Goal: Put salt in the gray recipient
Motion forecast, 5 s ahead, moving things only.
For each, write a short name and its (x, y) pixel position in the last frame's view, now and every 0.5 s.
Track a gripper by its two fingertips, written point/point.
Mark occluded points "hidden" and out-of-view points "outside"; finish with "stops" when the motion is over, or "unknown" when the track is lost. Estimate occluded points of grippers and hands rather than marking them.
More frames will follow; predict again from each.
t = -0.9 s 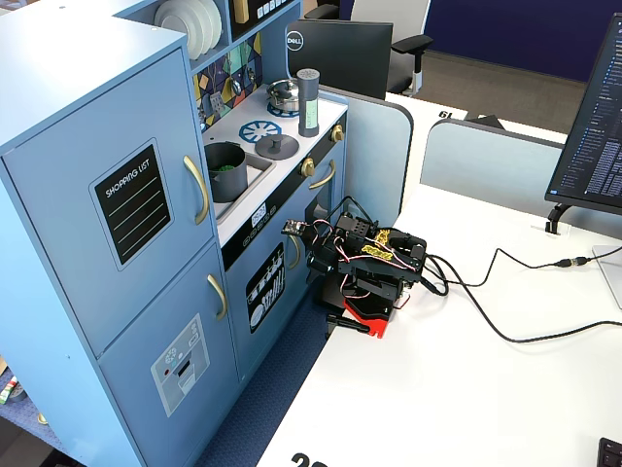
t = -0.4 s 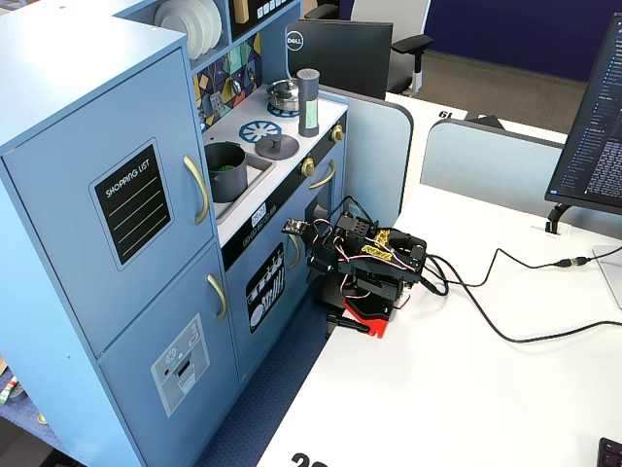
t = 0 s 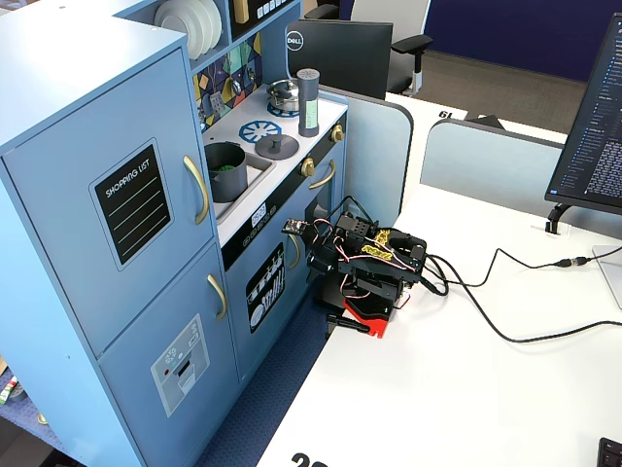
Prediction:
gray salt shaker: (308, 103) (308, 103) (308, 103) (308, 103) (308, 103) (307, 102) (287, 84) (249, 95) (223, 114) (215, 122) (208, 131)
black robot gripper: (307, 281)/(310, 283) (304, 269)/(308, 271) (302, 197)/(316, 198) (299, 126)/(324, 126) (288, 106)/(319, 103) (287, 100)/(314, 97) (273, 78)/(293, 83) (238, 82)/(242, 101) (213, 95)/(208, 123) (206, 103)/(203, 132) (199, 110)/(198, 140)

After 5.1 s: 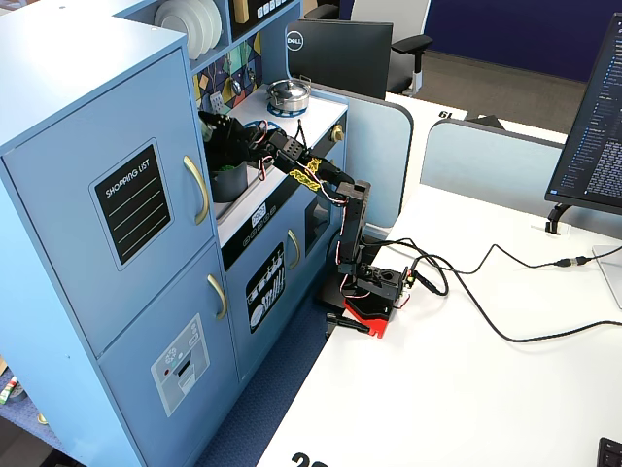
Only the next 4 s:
gray salt shaker: (206, 132) (202, 125) (204, 122) (270, 85) (300, 81) (306, 99) stops
black robot gripper: (197, 112)/(197, 142) (195, 104)/(195, 135) (196, 100)/(197, 131) (257, 76)/(274, 88) (284, 77)/(307, 79) (290, 94)/(312, 93) (291, 99)/(313, 98) (289, 118)/(316, 111) (302, 218)/(312, 226)

